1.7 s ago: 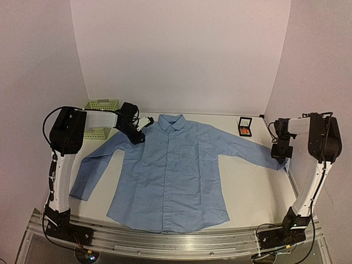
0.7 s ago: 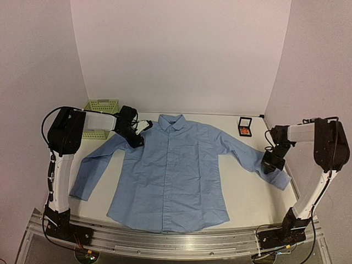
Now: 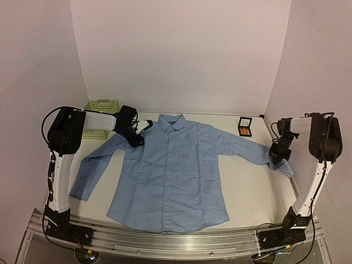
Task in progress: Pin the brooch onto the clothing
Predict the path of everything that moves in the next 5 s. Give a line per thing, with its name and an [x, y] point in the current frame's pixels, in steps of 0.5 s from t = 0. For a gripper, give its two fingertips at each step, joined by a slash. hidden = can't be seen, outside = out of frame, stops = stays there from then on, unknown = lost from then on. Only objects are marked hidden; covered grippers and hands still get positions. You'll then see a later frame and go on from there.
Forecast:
blue button-up shirt: [170, 172] [170, 172] [170, 172] [167, 170] [166, 169] stops
robot's left gripper: [137, 138]/[143, 144] [138, 138]/[143, 144] [138, 138]/[143, 145] [133, 137]/[139, 144] [133, 120]/[139, 126] [128, 123]/[134, 128] [124, 124]/[130, 129] [123, 123]/[129, 129] [124, 122]/[127, 125] [118, 143]/[120, 147] [116, 142]/[121, 151]
robot's right gripper: [274, 163]/[274, 163] [274, 148]/[274, 148] [244, 146]/[244, 146] [233, 144]/[233, 144] [227, 127]/[227, 127] [205, 129]/[205, 129] [202, 136]/[202, 136] [202, 135]/[202, 135] [202, 129]/[202, 129] [221, 118]/[221, 118] [235, 119]/[242, 121]

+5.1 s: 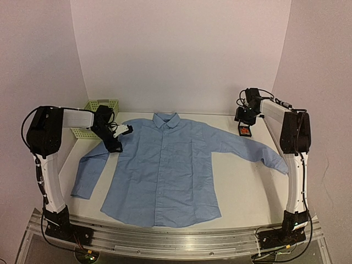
robot's left gripper: [117, 142]/[122, 151] [125, 126]/[132, 136] [130, 159]/[135, 171] [133, 171]/[136, 183] [135, 173]/[139, 185] [131, 172]/[135, 185] stops
robot's right gripper: [235, 119]/[243, 122] [236, 120]/[248, 121] [237, 123]/[248, 123] [237, 129]/[248, 129] [238, 130]/[249, 130] [238, 130]/[249, 129] [239, 131]/[248, 131] [240, 131]/[247, 131] [240, 131]/[246, 130] [239, 130]/[245, 130] [240, 127]/[246, 127]

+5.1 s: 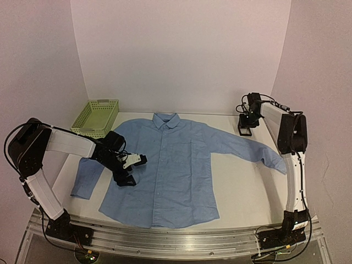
red and gold leaf brooch: hidden hidden [194, 112] [164, 135] [158, 136] [158, 136] [158, 135] [157, 137] [151, 146] [145, 156] [143, 158]
robot's left gripper: [131, 170]/[135, 184] [132, 158]/[137, 173] [138, 124]/[139, 143] [152, 116]/[147, 133] [157, 127]/[152, 141] [157, 130]/[154, 138] [157, 131]/[156, 134] [156, 133]/[156, 134] [147, 141]/[147, 142] [141, 155]/[141, 155] [140, 155]/[140, 156]
robot's right gripper: [240, 126]/[246, 126] [225, 121]/[231, 120] [190, 115]/[195, 113] [162, 139]/[165, 135] [155, 142]/[158, 137] [155, 142]/[159, 136] [155, 140]/[158, 135] [154, 142]/[160, 132] [156, 139]/[168, 130] [151, 156]/[159, 152] [146, 155]/[150, 153]

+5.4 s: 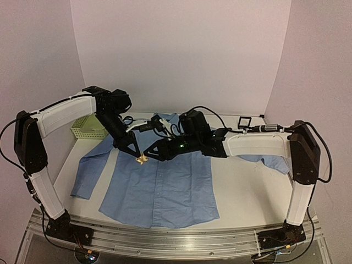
red and gold leaf brooch: [142, 159] [145, 155] [147, 151] [150, 147] [152, 117] [151, 97] [150, 93] [151, 92] [153, 97] [152, 110] [153, 110]
robot's left gripper: [140, 155]/[140, 156] [144, 150]/[144, 151] [145, 149]/[145, 150] [145, 144]/[146, 151] [132, 118]/[134, 121] [146, 106]/[146, 108] [148, 101]/[147, 102] [148, 99]/[148, 99] [150, 102]/[150, 103] [150, 112]/[150, 112] [151, 112]/[151, 112]
robot's right gripper: [144, 155]/[149, 152] [150, 159]/[155, 157] [149, 154]/[151, 153] [151, 152]/[151, 152] [155, 120]/[155, 120] [152, 99]/[152, 99] [152, 99]/[152, 99] [152, 98]/[152, 98] [150, 106]/[158, 105] [151, 105]/[155, 103] [153, 106]/[155, 106]

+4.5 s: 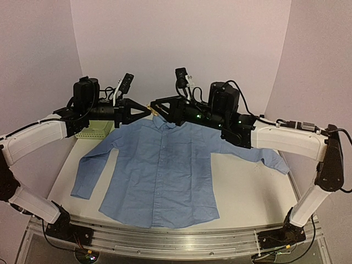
red and gold leaf brooch: [152, 111] [153, 110] [153, 109] [155, 109] [131, 129] [127, 131] [131, 135] [136, 139] [136, 137] stops
robot's left gripper: [150, 112]/[150, 112] [151, 112]/[151, 112] [151, 112]/[151, 113] [151, 112]/[151, 112] [128, 132]/[128, 132] [122, 131]/[122, 131] [127, 131]/[127, 131] [133, 138]/[133, 138] [131, 149]/[132, 149] [133, 134]/[133, 134] [132, 136]/[132, 136]
robot's right gripper: [151, 105]/[155, 103] [153, 106]/[155, 106] [154, 107]/[155, 107] [155, 114]/[162, 111] [169, 101]/[184, 102] [154, 123]/[168, 125] [151, 141]/[162, 142] [149, 148]/[160, 147] [152, 154]/[163, 152] [147, 141]/[157, 139] [151, 136]/[161, 136]

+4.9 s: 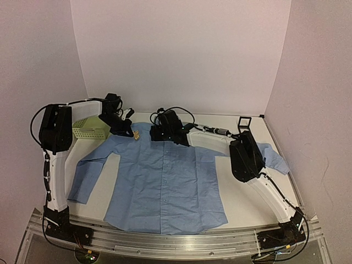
red and gold leaf brooch: [136, 135] [134, 136] [133, 136] [133, 139] [134, 142] [134, 142] [134, 142] [136, 143] stops
robot's left gripper: [132, 136]/[132, 136] [131, 135]/[131, 135] [129, 137]/[130, 137] [129, 139]/[129, 139] [132, 143]/[132, 142] [130, 143]/[131, 143] [131, 143]/[131, 143] stops
robot's right gripper: [150, 133]/[161, 133] [154, 145]/[160, 144] [158, 144]/[158, 144] [159, 144]/[159, 144] [157, 145]/[157, 145] [153, 136]/[157, 137] [146, 143]/[146, 143] stops

